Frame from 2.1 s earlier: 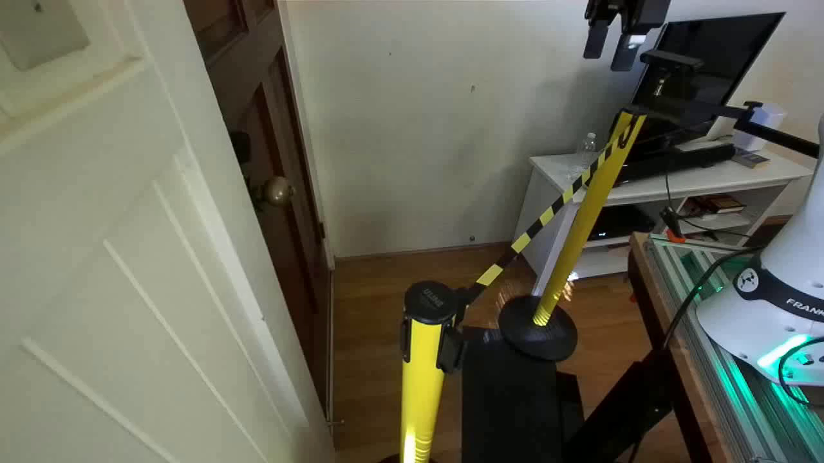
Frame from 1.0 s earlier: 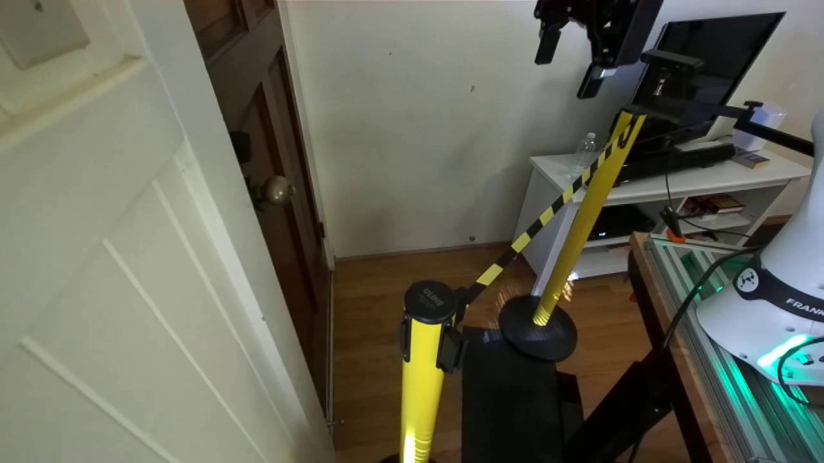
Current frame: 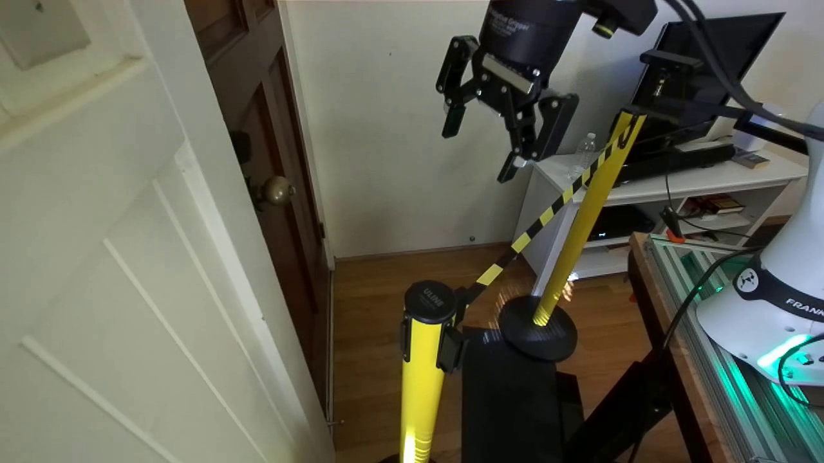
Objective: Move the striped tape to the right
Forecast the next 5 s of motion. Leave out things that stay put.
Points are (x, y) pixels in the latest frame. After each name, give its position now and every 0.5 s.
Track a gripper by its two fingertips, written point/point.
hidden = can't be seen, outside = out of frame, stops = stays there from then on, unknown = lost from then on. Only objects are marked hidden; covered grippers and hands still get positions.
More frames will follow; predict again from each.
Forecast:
yellow and black striped tape: (546, 216) (546, 216) (546, 216) (546, 216) (546, 216) (546, 216) (546, 216) (546, 215) (562, 213) (579, 209) (590, 186)
gripper: (450, 135)/(500, 176) (424, 205)/(478, 242) (419, 244)/(474, 277) (423, 258)/(479, 291) (432, 271)/(486, 302) (437, 287)/(478, 312) (450, 302)/(463, 310) (451, 301)/(461, 309) (466, 287)/(476, 296) (517, 269)/(529, 277) (547, 234)/(558, 242)

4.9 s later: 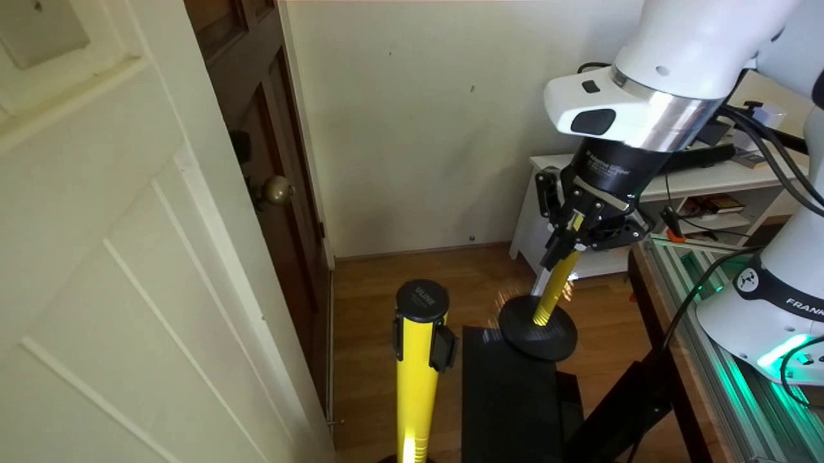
yellow and black striped tape: (591, 193) (587, 166) (585, 156) (586, 160) (587, 164) (598, 159) (609, 150) (609, 141) (614, 140) (622, 139) (622, 134)
gripper: (550, 247)/(561, 255) (533, 198)/(542, 205) (530, 185)/(538, 190) (532, 202)/(539, 206) (534, 207)/(541, 211) (560, 198)/(566, 202) (584, 178)/(590, 181) (589, 153)/(594, 157) (604, 154)/(609, 157) (618, 154)/(622, 158) (617, 149)/(627, 157)

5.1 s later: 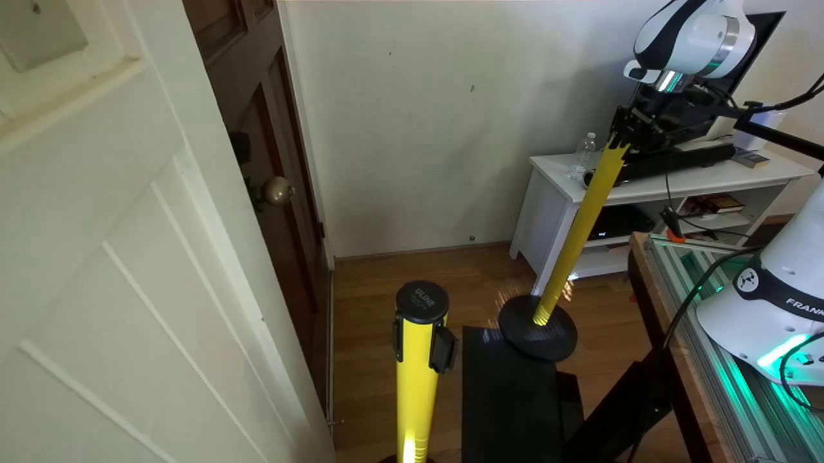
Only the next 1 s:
gripper: (614, 149)/(625, 158) (585, 159)/(613, 174) (577, 173)/(612, 179)

